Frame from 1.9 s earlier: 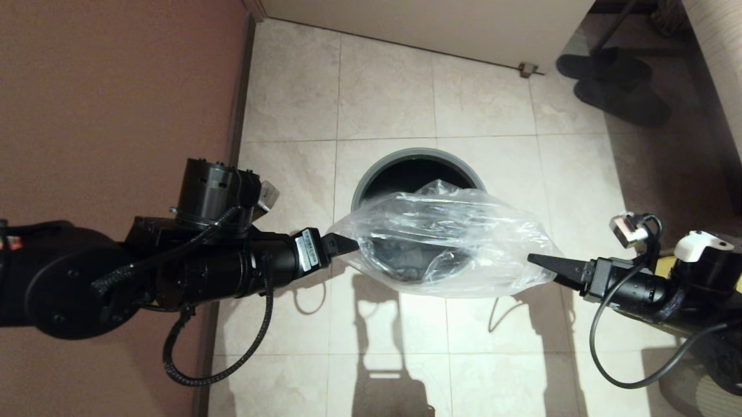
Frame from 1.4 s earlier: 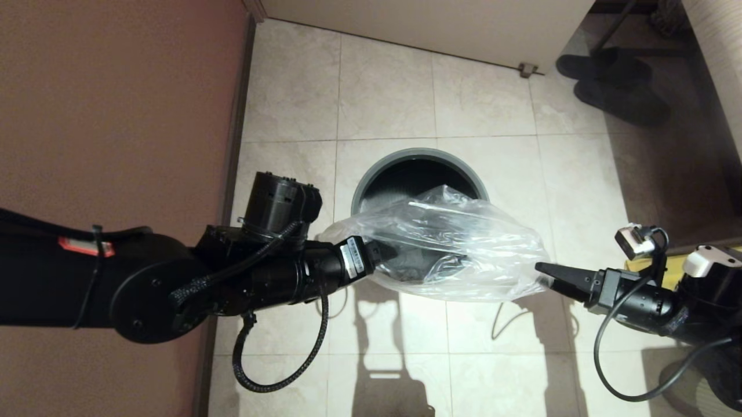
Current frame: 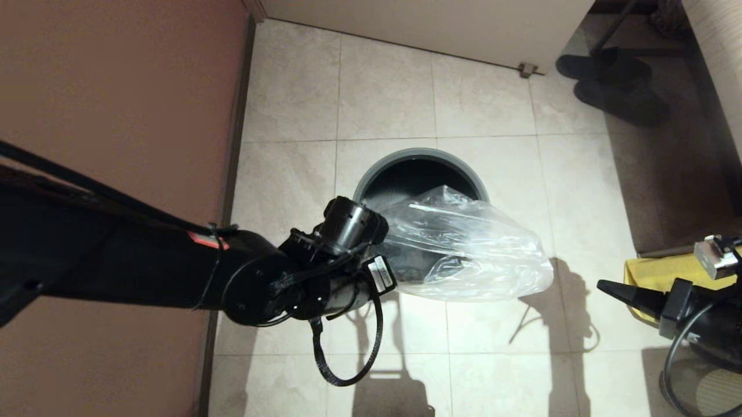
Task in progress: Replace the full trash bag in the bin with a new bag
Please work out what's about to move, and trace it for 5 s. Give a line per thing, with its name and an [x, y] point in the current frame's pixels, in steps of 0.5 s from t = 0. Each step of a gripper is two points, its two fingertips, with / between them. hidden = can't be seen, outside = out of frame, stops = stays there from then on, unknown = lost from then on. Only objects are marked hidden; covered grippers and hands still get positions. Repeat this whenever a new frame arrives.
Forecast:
clear plastic trash bag: [450, 247] [451, 247] [453, 247] [458, 253] [472, 281] [466, 286] [452, 261] [455, 247] [467, 240] [483, 242] [492, 243]
round gray trash bin: [420, 217] [420, 217] [420, 217] [426, 223] [454, 250] [445, 244] [441, 221] [451, 212] [468, 207] [485, 208] [496, 209]
robot's left gripper: [375, 286]/[375, 285] [366, 291]/[398, 276] [369, 286]/[412, 264] [373, 284]/[408, 266] [388, 278]/[393, 275] [383, 272]/[389, 270] [377, 246]/[382, 244] [387, 230]/[392, 228] [405, 220]/[410, 219] [421, 217]/[427, 216] [432, 211]/[437, 210]
robot's right gripper: [597, 285]/[598, 286] [603, 284]/[604, 284] [603, 284]/[604, 284] [603, 283]/[603, 284] [604, 284]/[604, 284] [606, 282]/[606, 282] [597, 268]/[597, 268] [563, 242]/[564, 242] [541, 262]/[542, 262] [532, 254]/[538, 248] [526, 288]/[545, 257]

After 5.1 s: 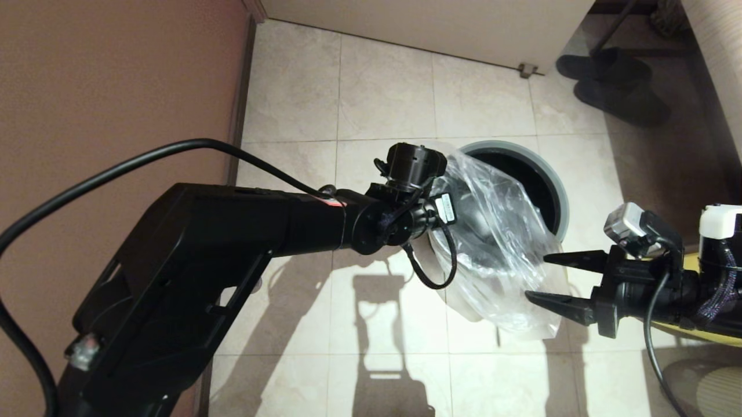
clear plastic trash bag: [494, 243] [494, 241] [492, 239] [490, 234] [493, 228] [494, 228] [493, 237] [493, 246] [495, 245] [499, 235] [510, 235]
round gray trash bin: [499, 210] [499, 207] [496, 204] [494, 200] [497, 193] [500, 193] [493, 206] [486, 219] [488, 220] [499, 210] [508, 209]
robot's left gripper: [433, 212]/[439, 211] [434, 211]/[440, 210] [433, 210]/[438, 208] [431, 207]/[437, 205] [432, 202]/[438, 200] [434, 203]/[439, 201] [431, 206]/[437, 204] [425, 226]/[430, 224] [423, 229]/[428, 228] [429, 219]/[434, 217] [434, 213]/[440, 210]
robot's right gripper: [525, 293]/[546, 257] [502, 286]/[527, 239] [492, 280]/[519, 228] [494, 273]/[524, 218] [488, 264]/[521, 210] [490, 246]/[513, 215] [508, 225]/[509, 224] [531, 209]/[532, 208] [548, 218]/[549, 217] [530, 270]/[555, 235] [512, 268]/[548, 220]

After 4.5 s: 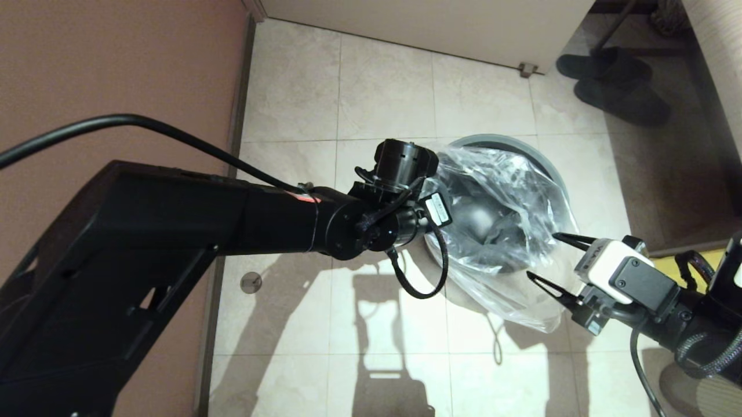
clear plastic trash bag: [500, 234] [511, 235] [522, 236] [520, 244] [518, 251] [514, 260] [509, 262] [502, 256] [494, 252] [485, 247] [479, 240]
round gray trash bin: [500, 210] [509, 209] [518, 207] [515, 216] [511, 224] [505, 234] [499, 242] [488, 237] [481, 226] [472, 225] [463, 215]
robot's left gripper: [429, 218]/[435, 216] [435, 213]/[440, 211] [440, 221]/[446, 218] [441, 228]/[448, 226] [438, 236]/[445, 234] [432, 245]/[439, 243] [426, 253]/[432, 251] [419, 250]/[425, 248] [419, 240]/[424, 238] [412, 236]/[418, 234] [404, 228]/[409, 226]
robot's right gripper: [529, 271]/[555, 235] [510, 266]/[547, 217] [497, 238]/[542, 188] [506, 215]/[534, 186] [520, 201]/[521, 200] [529, 194]/[530, 193] [552, 192]/[553, 191] [568, 192]/[569, 191] [554, 212]/[555, 211] [542, 220]/[543, 220] [546, 216]/[547, 216]

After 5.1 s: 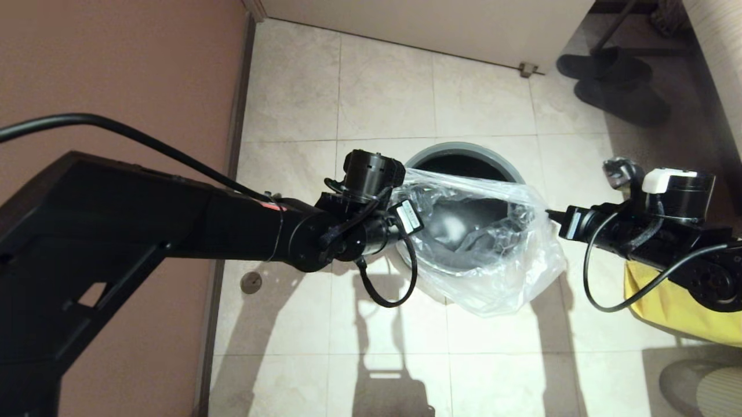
robot's left gripper: [402, 225]/[408, 223] [398, 221]/[403, 218] [399, 223]/[404, 221] [394, 227]/[414, 218] [384, 232]/[422, 215] [373, 236]/[420, 215] [371, 220]/[423, 196] [386, 201]/[420, 185] [414, 195]/[415, 195] [437, 198]/[438, 198] [448, 191]/[449, 191]
robot's right gripper: [547, 213]/[548, 213] [539, 221]/[540, 221] [544, 214]/[545, 214] [541, 207]/[554, 209] [547, 202]/[576, 211] [556, 195]/[584, 214] [557, 184]/[578, 215] [562, 178]/[575, 206] [568, 190]/[568, 190] stops

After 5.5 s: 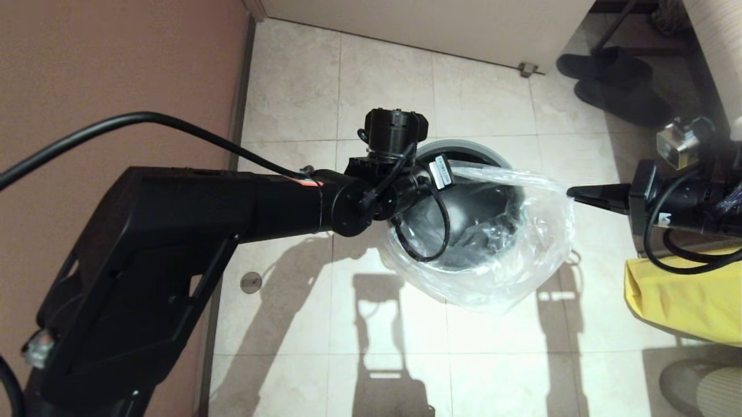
robot's left gripper: [437, 176]/[438, 175] [428, 161]/[428, 160] [421, 158]/[422, 158] [417, 162]/[418, 161] [413, 162]/[414, 162] [412, 164]/[413, 163] [438, 169]/[439, 169] [431, 205]/[432, 204] [369, 238]/[370, 238] [326, 232]/[327, 231] [336, 230]/[337, 230]
robot's right gripper: [569, 192]/[569, 193] [570, 196]/[570, 197] [570, 197]/[570, 198] [576, 180]/[581, 201] [602, 167]/[604, 204] [610, 164]/[612, 206] [612, 175]/[613, 211] [602, 194]/[602, 195] [556, 215]/[557, 215] [530, 220]/[531, 221] [523, 207]/[524, 208]

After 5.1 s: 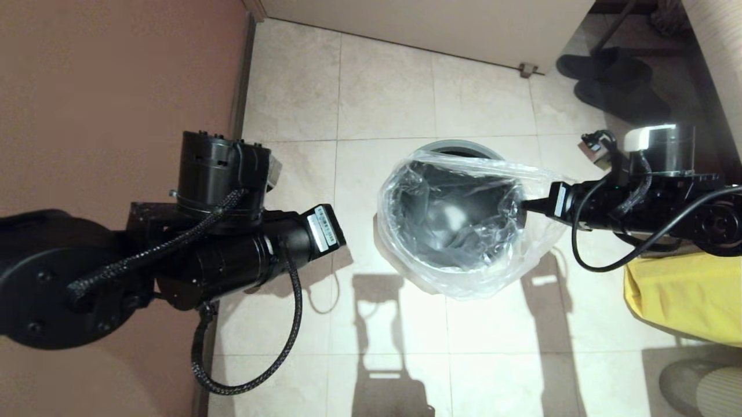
robot's left gripper: [338, 232]/[339, 231] [345, 239]/[346, 239] [346, 242]/[347, 242] stops
robot's right gripper: [523, 204]/[523, 204] [517, 181]/[518, 181] [504, 159]/[505, 159] [503, 156]/[503, 156] [512, 143]/[513, 143] [505, 142]/[505, 142] [506, 156]/[507, 156] [510, 160]/[510, 160] [536, 143]/[536, 144] [561, 148]/[561, 149] [570, 184]/[570, 185]

